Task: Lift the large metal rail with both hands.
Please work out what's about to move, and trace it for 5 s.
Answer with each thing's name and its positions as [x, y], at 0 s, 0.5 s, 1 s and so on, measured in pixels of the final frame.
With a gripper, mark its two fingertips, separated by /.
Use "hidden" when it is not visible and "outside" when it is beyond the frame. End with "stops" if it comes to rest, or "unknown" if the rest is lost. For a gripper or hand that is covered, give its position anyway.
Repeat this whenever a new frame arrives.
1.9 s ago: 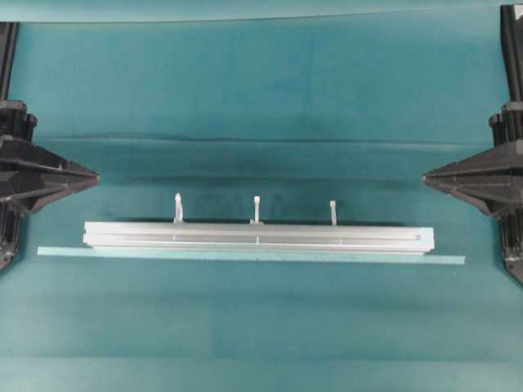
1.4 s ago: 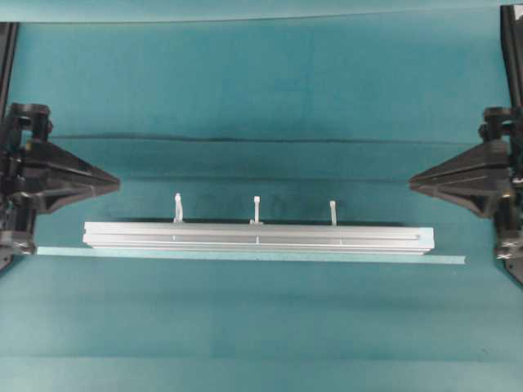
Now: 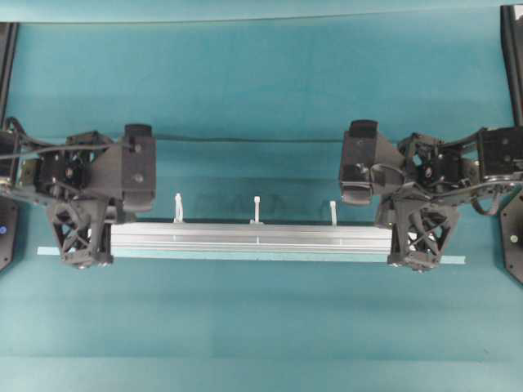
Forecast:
large silver metal rail: [258, 238] [258, 238] [258, 238] [258, 238] [258, 238] [258, 238] [258, 238] [260, 237] [264, 220] [263, 201] [256, 177]
left gripper: [135, 174]/[134, 220] [141, 192]/[139, 236] [146, 209]/[145, 252] [155, 212]/[154, 253] [162, 215]/[161, 254] [162, 219]/[161, 254] [162, 226]/[161, 246] [162, 225]/[162, 245] [153, 208]/[152, 231] [135, 185]/[134, 212] [110, 158]/[109, 192]
right gripper: [377, 176]/[376, 222] [371, 195]/[370, 241] [365, 214]/[364, 259] [361, 218]/[360, 261] [357, 221]/[356, 263] [355, 223]/[355, 260] [356, 229]/[355, 251] [356, 229]/[355, 250] [374, 212]/[373, 235] [388, 190]/[387, 218] [404, 166]/[403, 200]

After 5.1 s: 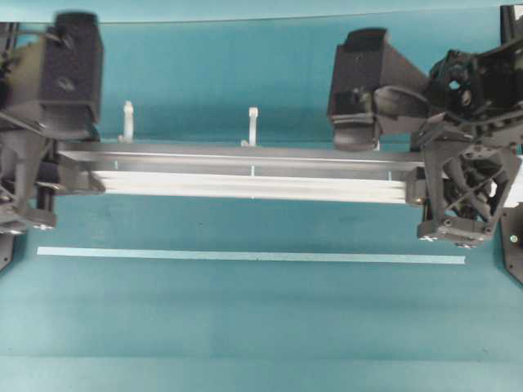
large silver metal rail: [254, 171] [253, 172] [257, 189] [254, 211] [252, 223] [258, 231] [259, 236] stops
left gripper: [104, 152]/[103, 187] [103, 152]/[102, 186] [119, 169]/[117, 199] [139, 197]/[138, 222] [148, 212]/[147, 235] [160, 221]/[159, 242] [164, 224]/[163, 245] stops
right gripper: [408, 160]/[407, 195] [404, 162]/[403, 197] [388, 181]/[387, 212] [368, 202]/[367, 227] [355, 212]/[355, 236] [355, 221]/[355, 244] [355, 226]/[355, 248] [354, 229]/[354, 251] stops

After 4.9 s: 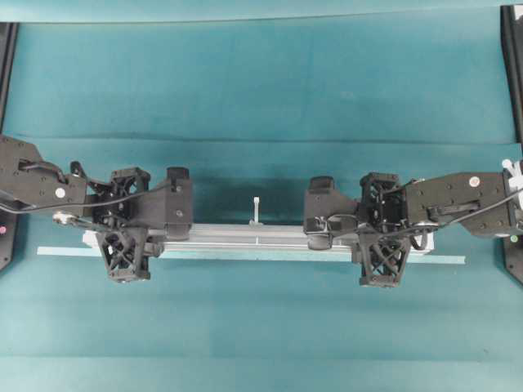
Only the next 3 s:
left gripper: [163, 227]/[163, 247] [164, 227]/[163, 247] [165, 227]/[164, 248] [166, 226]/[166, 248] [163, 214]/[163, 243] [159, 198]/[159, 237] [155, 183]/[155, 230]
right gripper: [353, 230]/[352, 252] [353, 230]/[352, 252] [353, 230]/[352, 252] [353, 230]/[352, 252] [355, 211]/[353, 242] [358, 189]/[354, 229] [360, 167]/[355, 216]

